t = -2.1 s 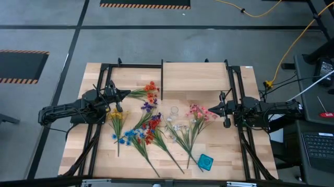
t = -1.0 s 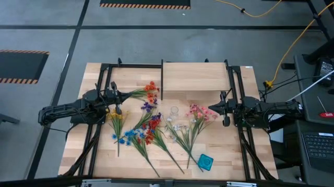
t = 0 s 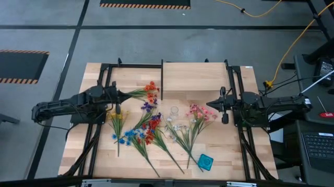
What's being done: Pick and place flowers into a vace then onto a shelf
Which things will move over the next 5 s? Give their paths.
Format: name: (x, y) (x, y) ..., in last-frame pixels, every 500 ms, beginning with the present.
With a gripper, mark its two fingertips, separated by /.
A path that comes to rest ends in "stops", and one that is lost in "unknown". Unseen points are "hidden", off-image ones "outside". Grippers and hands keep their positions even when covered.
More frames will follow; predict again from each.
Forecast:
robot's left gripper: (133, 96)/(133, 96) (139, 90)/(139, 90) (137, 91)/(137, 91) (134, 92)/(134, 92) (133, 91)/(134, 94) (132, 88)/(135, 95) (132, 91)/(135, 98) (129, 91)/(132, 97) (127, 93)/(129, 99) (128, 93)/(129, 100) (129, 95)/(130, 100)
robot's right gripper: (206, 104)/(206, 104) (204, 103)/(204, 102) (204, 98)/(204, 97) stops

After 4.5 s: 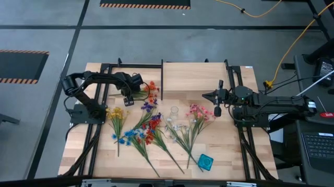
orange flower bunch: (142, 93) (142, 94) (142, 94) (140, 92) (136, 80) (141, 72) (145, 71) (148, 76) (151, 80) (158, 84) (166, 88)
robot's left gripper: (128, 93)/(129, 100) (130, 95)/(130, 100) (130, 97)/(130, 98) (128, 96)/(128, 96) (127, 87)/(127, 87) (137, 78)/(137, 78) (144, 83)/(144, 83) (150, 86)/(150, 86) (155, 91)/(155, 92) (162, 100)/(162, 100) (173, 100)/(173, 100)

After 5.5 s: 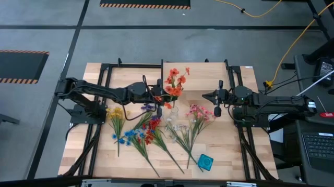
orange flower bunch: (173, 90) (177, 96) (180, 99) (176, 101) (175, 102) (171, 103) (175, 105) (173, 109) (175, 109) stops
robot's left gripper: (178, 98)/(178, 99) (181, 102)/(181, 102) (181, 105)/(181, 105) (178, 107)/(178, 107) (177, 107)/(178, 108) (175, 107)/(175, 110) (174, 107)/(174, 113) (173, 108)/(172, 114) (172, 107)/(172, 113) (163, 105)/(163, 112) (154, 104)/(154, 111)

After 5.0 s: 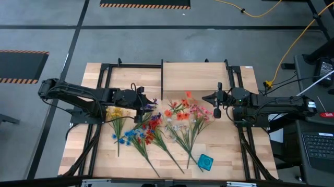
robot's left gripper: (154, 104)/(154, 111) (154, 107)/(153, 113) (150, 104)/(150, 108) (149, 97)/(149, 99) (149, 96)/(149, 98) (149, 95)/(149, 96) (150, 98)/(150, 98) stops
robot's right gripper: (202, 99)/(202, 98) (202, 99)/(202, 98) (202, 99)/(202, 98) (203, 98)/(204, 98) (205, 104)/(205, 104) (204, 117)/(204, 116) (203, 128)/(204, 128) (204, 130)/(204, 130) (202, 131)/(203, 131) (199, 135)/(205, 131) (194, 138)/(201, 135)

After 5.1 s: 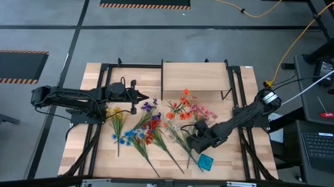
pink flower bunch: (197, 127) (197, 127) (197, 127) (197, 127) (198, 127) (199, 128) (197, 127) (196, 124) (200, 118) (204, 112) (207, 108)
teal square glass container: (206, 162) (206, 162) (206, 162) (206, 162) (206, 162) (206, 162) (215, 161) (223, 159) stops
robot's right gripper: (194, 138)/(201, 135) (191, 138)/(198, 136) (191, 138)/(198, 137) (191, 138)/(198, 136) (191, 137)/(198, 135) (194, 136)/(199, 135) (197, 135)/(197, 135) (197, 133)/(197, 133) (202, 127)/(202, 127) (206, 121)/(207, 121) (209, 115)/(210, 115)

